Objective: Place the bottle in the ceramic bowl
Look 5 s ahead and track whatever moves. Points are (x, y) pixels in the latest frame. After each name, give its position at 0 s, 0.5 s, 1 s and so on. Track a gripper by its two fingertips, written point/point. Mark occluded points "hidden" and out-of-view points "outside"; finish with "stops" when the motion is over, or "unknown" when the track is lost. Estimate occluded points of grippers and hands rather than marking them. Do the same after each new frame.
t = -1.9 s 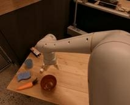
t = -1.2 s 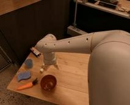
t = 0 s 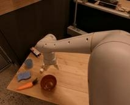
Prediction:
robot's right gripper: (45, 69)/(58, 68) (45, 69)/(58, 68) (45, 69)/(58, 68) (43, 68)/(56, 66) (41, 66)/(53, 65) (42, 62)/(53, 63) (43, 62)/(53, 64) (43, 62)/(53, 64) (42, 62)/(52, 64) (41, 61)/(51, 64) (41, 61)/(51, 64)

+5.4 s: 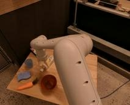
robot's right gripper: (39, 64)/(49, 66) (37, 64)/(48, 66) (37, 64)/(48, 66) (38, 64)/(48, 66) (38, 64)/(48, 66) (38, 64)/(48, 66) (38, 63)/(48, 65) (40, 62)/(50, 61) (40, 63)/(50, 63) (40, 64)/(50, 64) (40, 64)/(50, 64)

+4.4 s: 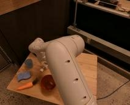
robot's right gripper: (40, 64)/(50, 64) (40, 64)/(50, 64) (41, 64)/(51, 64) (41, 64)/(51, 65) (41, 64)/(51, 65) (41, 64)/(51, 65) (39, 65)/(51, 67) (43, 66)/(49, 66) (46, 66)/(47, 66) (46, 65)/(47, 65) (47, 64)/(48, 64)

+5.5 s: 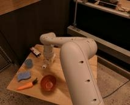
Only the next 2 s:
small bottle with white cap: (50, 60) (49, 60) (48, 61) (47, 62) (47, 64)
robot's right gripper: (48, 63)/(49, 64) (48, 63)/(49, 63) (48, 64)/(49, 64) (47, 65)/(48, 65) (47, 67)/(48, 67)

